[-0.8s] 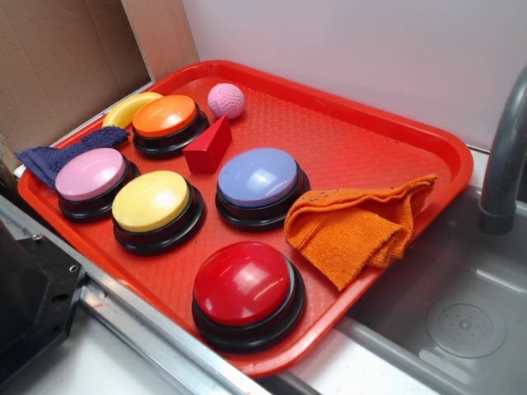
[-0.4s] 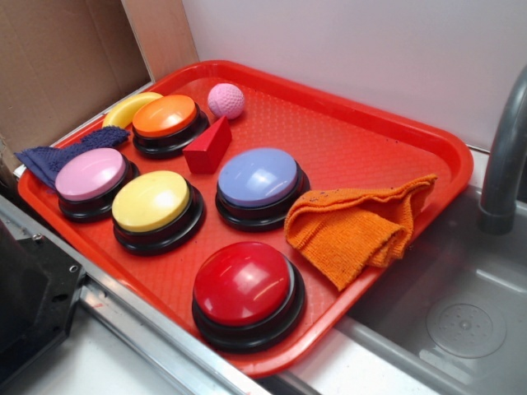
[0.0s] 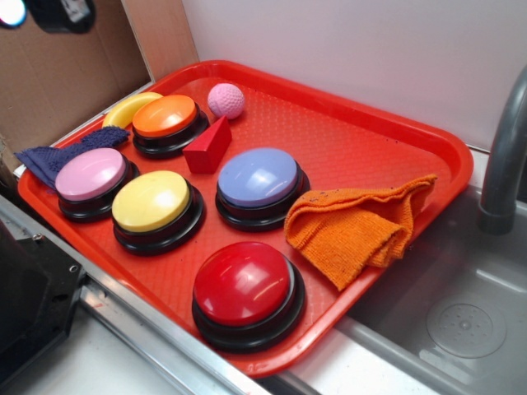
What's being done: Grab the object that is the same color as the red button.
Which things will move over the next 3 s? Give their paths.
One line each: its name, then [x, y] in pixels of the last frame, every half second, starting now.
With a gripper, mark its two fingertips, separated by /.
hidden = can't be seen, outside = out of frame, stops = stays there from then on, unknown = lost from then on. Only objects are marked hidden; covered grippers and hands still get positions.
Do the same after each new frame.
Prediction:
red triangular block: [207, 146] [207, 146] [207, 146] [207, 146] [207, 146] [196, 105] [184, 63]
robot's right gripper: [26, 23]/[83, 25] [89, 70]/[153, 61] [149, 108]/[210, 97] [183, 145]/[240, 134] [189, 161]/[244, 151] [199, 164]/[233, 157] [192, 98]/[227, 96]

